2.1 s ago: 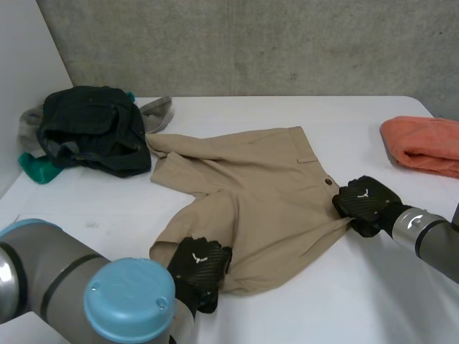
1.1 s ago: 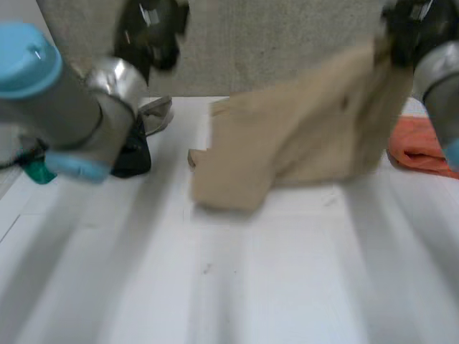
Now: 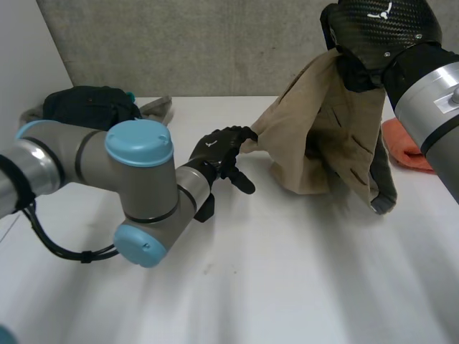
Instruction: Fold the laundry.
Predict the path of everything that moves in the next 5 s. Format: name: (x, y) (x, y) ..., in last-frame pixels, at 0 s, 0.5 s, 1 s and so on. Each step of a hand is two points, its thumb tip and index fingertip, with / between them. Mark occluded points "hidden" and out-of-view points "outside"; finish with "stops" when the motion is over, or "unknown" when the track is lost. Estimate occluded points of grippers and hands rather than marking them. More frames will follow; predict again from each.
tan shorts: (326, 136) (320, 149) (316, 149) (269, 165) (261, 175) (252, 186) (249, 218) (250, 256) (243, 252) (236, 245) (235, 244)
left robot hand: (251, 190)/(255, 138) (244, 165)/(246, 138) (237, 152)/(235, 133) (171, 120)/(171, 93) (170, 173)/(177, 146) (169, 226)/(184, 198) (164, 270)/(192, 226) (170, 258)/(200, 209) (174, 213)/(186, 190) (151, 216)/(162, 190) (151, 226)/(162, 201)
right robot hand: (346, 75)/(334, 50) (334, 83)/(322, 60) (340, 86)/(328, 63) (389, 120)/(378, 99) (373, 159)/(360, 140) (357, 199)/(343, 182) (357, 241)/(340, 225) (372, 268)/(350, 251) (366, 260)/(345, 243) (356, 251)/(336, 234) (348, 251)/(328, 234)

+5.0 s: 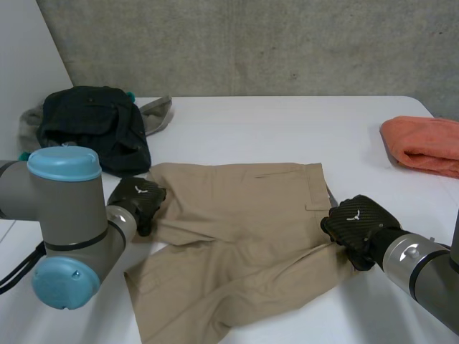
tan shorts: (235, 244) (231, 241) (233, 233) (236, 226) (239, 197) (260, 186) (292, 196) (288, 207) (271, 213) (270, 214) (267, 211)
left robot hand: (151, 226)/(162, 201) (131, 247)/(143, 222) (150, 304)/(167, 246) (166, 285)/(179, 245) (163, 187)/(171, 166) (157, 143)/(166, 107) (156, 149)/(167, 88) (173, 150)/(187, 77) (208, 187)/(220, 120) (242, 210)/(260, 149) (262, 171)/(302, 99)
right robot hand: (348, 251)/(328, 234) (346, 240)/(327, 224) (341, 217)/(327, 199) (340, 203)/(327, 183) (327, 165)/(317, 146) (346, 146)/(337, 128) (393, 153)/(383, 134) (344, 178)/(316, 140) (290, 213)/(253, 160) (314, 241)/(288, 184) (305, 244)/(283, 187)

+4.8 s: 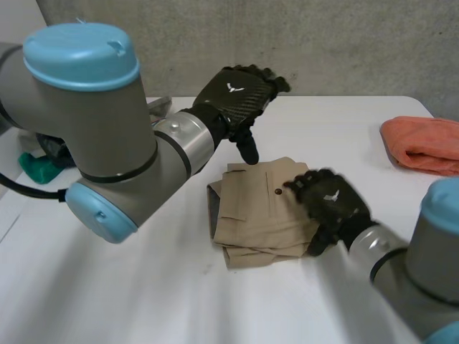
tan shorts: (268, 214) (264, 206) (308, 125) (429, 120) (430, 131) stops
dark navy shorts: (95, 130) (95, 130) (95, 130) (95, 130) (95, 130) (95, 130) (95, 130) (95, 130) (96, 130) (97, 127) (133, 140)
left robot hand: (253, 161)/(287, 89) (276, 187)/(323, 115) (282, 165)/(337, 80) (277, 176)/(333, 96) (286, 179)/(347, 95) (204, 140)/(245, 67) (84, 125)/(95, 94) (105, 140)/(113, 121) (133, 140)/(146, 115) (147, 138)/(158, 118) (189, 141)/(206, 111)
right robot hand: (313, 252)/(285, 185) (294, 233)/(280, 191) (337, 120)/(331, 90) outside outside outside (336, 214)/(302, 153) (349, 230)/(317, 168) (362, 213)/(332, 147) (367, 208)/(338, 140) (374, 205)/(348, 136)

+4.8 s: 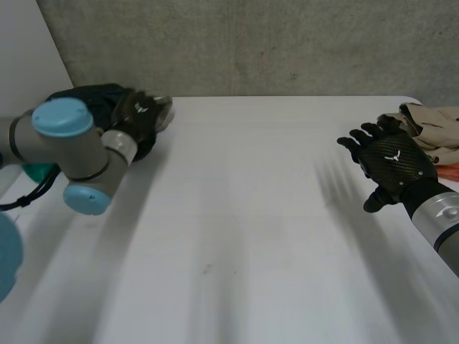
dark navy shorts: (99, 124) (185, 164) (219, 181) (222, 182) (239, 197) (254, 214) (252, 213) (251, 201) (214, 116) (256, 168) (265, 206)
left robot hand: (152, 129)/(162, 111) (244, 160)/(272, 110) (214, 176)/(235, 137) (186, 190)/(199, 167) (247, 208)/(264, 182) (236, 238)/(256, 201) (147, 262)/(165, 223) (151, 231)/(164, 205) outside (155, 70)/(162, 44) (160, 86)/(170, 25)
right robot hand: (367, 209)/(339, 140) (383, 199)/(362, 130) (347, 214)/(325, 148) (320, 189)/(303, 152) (332, 149)/(316, 114) (349, 189)/(328, 134) (346, 267)/(327, 220) (336, 232)/(321, 208) outside (359, 72)/(350, 47) (327, 100)/(312, 43)

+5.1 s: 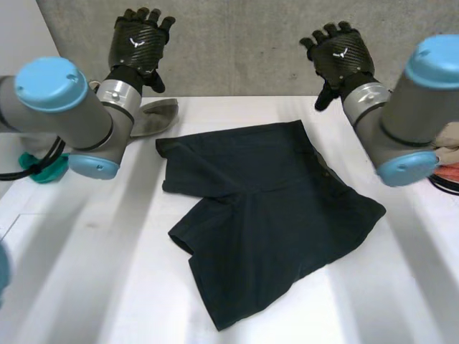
dark navy shorts: (264, 211) (262, 211) (262, 208) (272, 206) (283, 221) (269, 185) (269, 188) (269, 191) (308, 201) (286, 210) (277, 211)
left robot hand: (161, 90)/(171, 20) (204, 231)/(220, 175) (229, 300)/(247, 260) (222, 267)/(238, 232) (202, 236)/(218, 206) (186, 136)/(196, 114) (191, 156)/(210, 120) (195, 176)/(223, 125) (197, 183)/(218, 111) (191, 169)/(209, 89) (237, 195)/(255, 126)
right robot hand: (319, 107)/(303, 42) (348, 176)/(332, 142) (369, 214)/(353, 199) (387, 213)/(369, 197) (403, 215)/(382, 199) (352, 150)/(338, 127) (358, 183)/(344, 153) (364, 216)/(350, 179) (413, 187)/(398, 160) (265, 222)/(239, 195) (303, 206)/(280, 154)

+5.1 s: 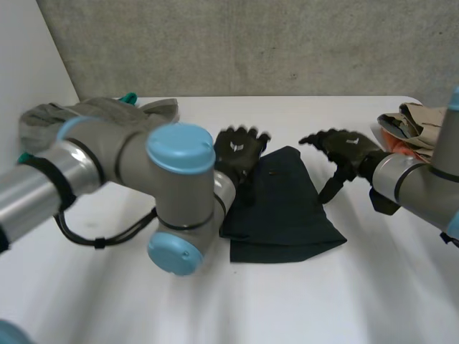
dark navy shorts: (276, 211) (276, 214) (269, 208) (306, 151) (396, 60) (432, 121) stops
left robot hand: (249, 202)/(268, 137) (237, 202)/(252, 147) (265, 189)/(307, 120) (278, 169)/(336, 89) (271, 149)/(329, 64) (271, 154)/(328, 70) (266, 123)/(321, 21) (71, 133)/(82, 80) (87, 139)/(93, 105) (91, 133)/(98, 104) (92, 135)/(100, 97)
right robot hand: (323, 200)/(301, 142) (328, 211)/(299, 156) (309, 224)/(290, 182) (341, 177)/(327, 142) (427, 68)/(412, 32) outside outside (323, 206)/(288, 145) (326, 236)/(289, 176) stops

